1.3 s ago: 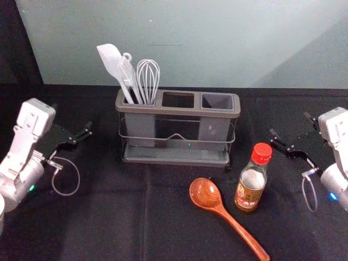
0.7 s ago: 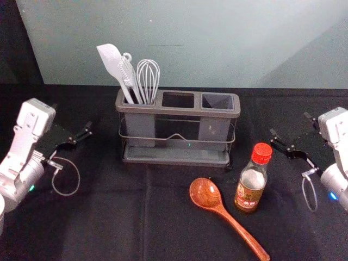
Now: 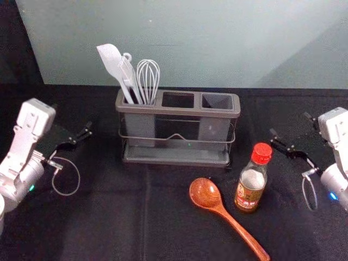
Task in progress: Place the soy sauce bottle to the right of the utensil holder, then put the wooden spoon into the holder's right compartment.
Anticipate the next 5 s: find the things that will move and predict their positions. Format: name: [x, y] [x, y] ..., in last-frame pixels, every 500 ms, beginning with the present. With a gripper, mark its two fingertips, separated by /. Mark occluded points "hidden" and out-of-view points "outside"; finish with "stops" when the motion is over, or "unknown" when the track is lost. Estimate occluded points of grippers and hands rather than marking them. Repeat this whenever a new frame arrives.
soy sauce bottle with red cap: [252, 180] [252, 180] [252, 180] [252, 180] [252, 180] [252, 180] [252, 180] [253, 178] [259, 171] [264, 159] [259, 148]
robot's right gripper: [272, 133]/[303, 117] [279, 139]/[311, 122] [286, 156]/[319, 136] [282, 176]/[312, 150] [257, 168]/[285, 143] [241, 164]/[268, 141] [242, 161]/[263, 144] [248, 156]/[259, 147] [256, 147]/[267, 138] [268, 133]/[280, 124] [266, 117]/[277, 110]

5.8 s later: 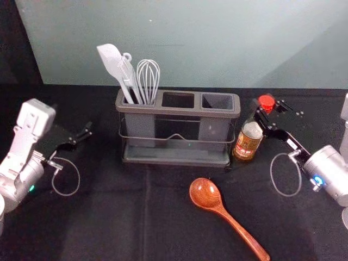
robot's right gripper: [253, 104]/[264, 99] [248, 104]/[262, 98] [257, 92]/[287, 78] [241, 108]/[272, 88] [205, 155]/[232, 130] [196, 188]/[218, 159] [196, 187]/[219, 159] [192, 205]/[213, 175] [199, 211]/[221, 185] [195, 207]/[218, 182] [191, 206]/[214, 182]

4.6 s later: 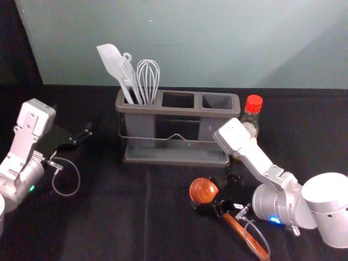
wooden spoon: [225, 215] [225, 215] [225, 215] [225, 215] [227, 213] [233, 201] [240, 175] [244, 159] [245, 156] [243, 144] [233, 85]
robot's right gripper: [194, 207]/[217, 182] [191, 207]/[214, 183] [192, 206]/[215, 183] [192, 206]/[214, 182] [191, 205]/[213, 183] [200, 195]/[220, 174] [205, 170]/[227, 145] [214, 136]/[242, 111] [213, 137]/[241, 112] [214, 133]/[242, 108] [205, 66]/[237, 38]

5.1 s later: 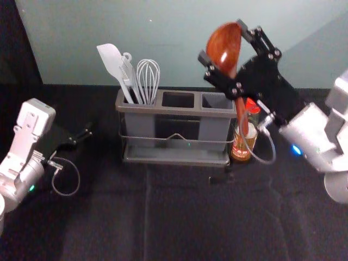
wooden spoon: [231, 73] [226, 58] [222, 42] [216, 45] [213, 57] [214, 75] [212, 85] [210, 92] [208, 98] stops
robot's right gripper: [202, 57]/[234, 28] [193, 13]/outside [197, 12]/outside [193, 21]/[222, 2] [189, 32]/[217, 14] [191, 56]/[218, 38] [194, 68]/[220, 51] [192, 66]/[224, 45] [197, 49]/[232, 27] [202, 58]/[240, 32] [216, 78]/[255, 50]

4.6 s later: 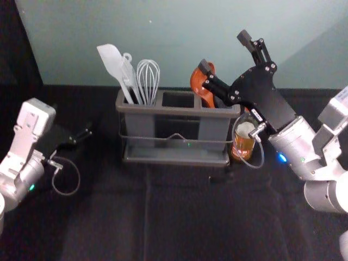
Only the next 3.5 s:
robot's right gripper: [201, 64]/[239, 36] [223, 77]/[264, 50] [276, 69]/[321, 52] [290, 95]/[331, 82] [282, 126]/[318, 112] [279, 121]/[315, 107] stops

